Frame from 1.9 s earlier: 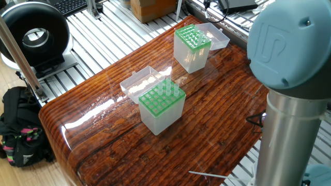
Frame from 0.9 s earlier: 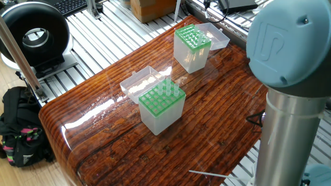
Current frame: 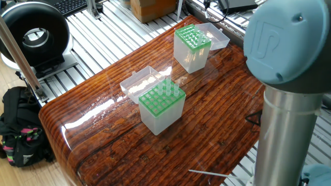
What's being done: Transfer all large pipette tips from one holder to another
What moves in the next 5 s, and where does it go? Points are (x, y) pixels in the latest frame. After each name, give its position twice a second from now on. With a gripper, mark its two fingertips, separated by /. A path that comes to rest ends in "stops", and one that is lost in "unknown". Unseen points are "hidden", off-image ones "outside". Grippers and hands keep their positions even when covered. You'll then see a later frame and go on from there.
clear large pipette tip: (180, 6) (187, 8) (193, 10) (194, 10) (193, 11) (193, 11) (193, 11) (193, 11) (190, 34) stops

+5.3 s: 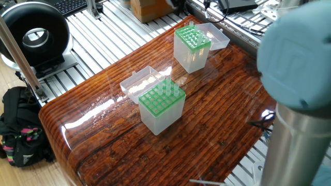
gripper: (175, 16)/(180, 13) (170, 22)/(175, 18) (172, 22)/(177, 18) (176, 39)/(181, 35) (167, 53)/(172, 49) (166, 56)/(171, 52) (163, 58)/(169, 54) (161, 65)/(167, 62) (161, 70)/(168, 67) (164, 72)/(171, 68) (165, 74)/(173, 70)

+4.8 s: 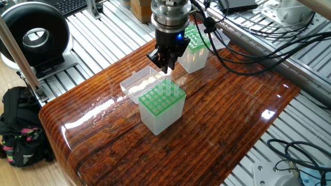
gripper: (164, 72)/(171, 68) (165, 75)/(173, 70) (162, 78)/(169, 73) (161, 77)/(169, 72) (161, 76)/(169, 72) (163, 80)/(170, 76) (165, 81)/(172, 77) (165, 83)/(172, 79) (166, 83)/(171, 80) (167, 82)/(170, 80) (169, 80)/(169, 79)

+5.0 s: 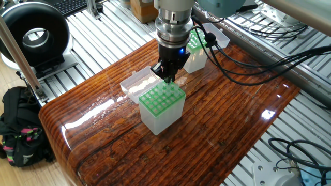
clear large pipette tip: (168, 91) (168, 91) (172, 82) (178, 67) (184, 52) (194, 40) (198, 36) stops
gripper: (169, 80)/(169, 79) (169, 71)/(169, 70) (171, 57)/(171, 56) (181, 46)/(182, 45) (198, 26)/(198, 26) (203, 20)/(203, 19) (203, 20)/(203, 20) (201, 6)/(201, 6) outside outside outside

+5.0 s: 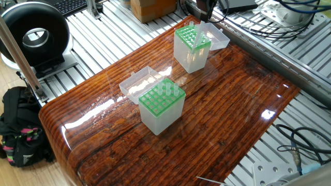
clear large pipette tip: (198, 36) (196, 26) (195, 13) (198, 15) (198, 15) (199, 17) (200, 18) (199, 19) (199, 19) (199, 19) (198, 22)
gripper: outside outside (197, 0)/(197, 0) (200, 3)/(200, 2) (202, 4)/(202, 4) (203, 5)/(203, 4) (203, 5)/(204, 5) (202, 6)/(202, 6) (201, 7)/(202, 6) (200, 9)/(202, 6) (199, 10)/(202, 5)

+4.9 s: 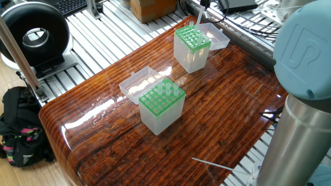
clear large pipette tip: (199, 19) (196, 33) (194, 39) stops
gripper: (200, 9)/(202, 6) (199, 10)/(202, 5) (197, 9)/(200, 4) (192, 10)/(195, 5) (185, 25)/(189, 21) (195, 32)/(198, 28) (188, 40)/(191, 35) (163, 62)/(167, 58) (162, 73)/(167, 67) (157, 76)/(162, 70) (149, 80)/(155, 74)

